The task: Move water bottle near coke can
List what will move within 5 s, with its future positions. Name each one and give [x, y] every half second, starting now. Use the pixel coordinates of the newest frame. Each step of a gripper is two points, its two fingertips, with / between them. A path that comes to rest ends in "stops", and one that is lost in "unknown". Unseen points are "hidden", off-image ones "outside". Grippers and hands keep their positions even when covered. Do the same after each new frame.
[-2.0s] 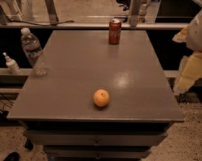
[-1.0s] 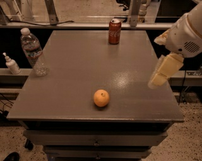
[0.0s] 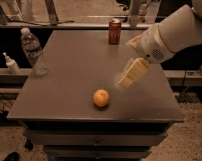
clear plastic water bottle: [34, 53] [34, 53] [34, 53] [34, 53] [34, 53] [34, 53] [34, 53] [34, 52] [36, 52] [51, 52] [65, 53]
robot gripper with cream fingers: [118, 87]/[127, 44] [100, 86]/[111, 47] [80, 83]/[93, 48] [64, 79]/[80, 46] [51, 73]/[69, 44] [39, 69]/[59, 43] [29, 66]/[48, 46] [28, 62]/[40, 49] [31, 62]/[40, 51] [46, 61]/[55, 51] [60, 62]/[69, 51]

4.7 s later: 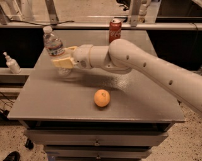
clear plastic water bottle: [56, 52] [69, 53] [77, 53] [88, 50] [109, 42] [130, 36] [136, 35] [137, 33] [139, 29] [137, 27] [135, 26]
robot gripper with cream fingers: [52, 61]/[61, 50] [64, 63]/[73, 52] [73, 63]/[81, 52] [83, 60]/[92, 50] [102, 53]/[113, 43] [121, 46]/[133, 38] [127, 45]/[139, 37] [128, 43]/[140, 35] [130, 38]/[142, 31] [128, 36]/[140, 29] [126, 33]/[137, 28]

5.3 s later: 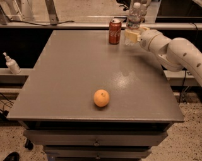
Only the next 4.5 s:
clear plastic water bottle: [133, 25] [132, 27] [131, 29] [131, 29] [134, 28] stops
robot gripper with cream fingers: [125, 32]/[136, 27] [124, 34]/[135, 28] [123, 36]/[134, 30] [123, 36]/[134, 30] [124, 38]/[135, 31] [120, 41]/[145, 31] [124, 42]/[154, 31] [130, 43]/[159, 30] [137, 44]/[164, 29] [141, 45]/[167, 28]

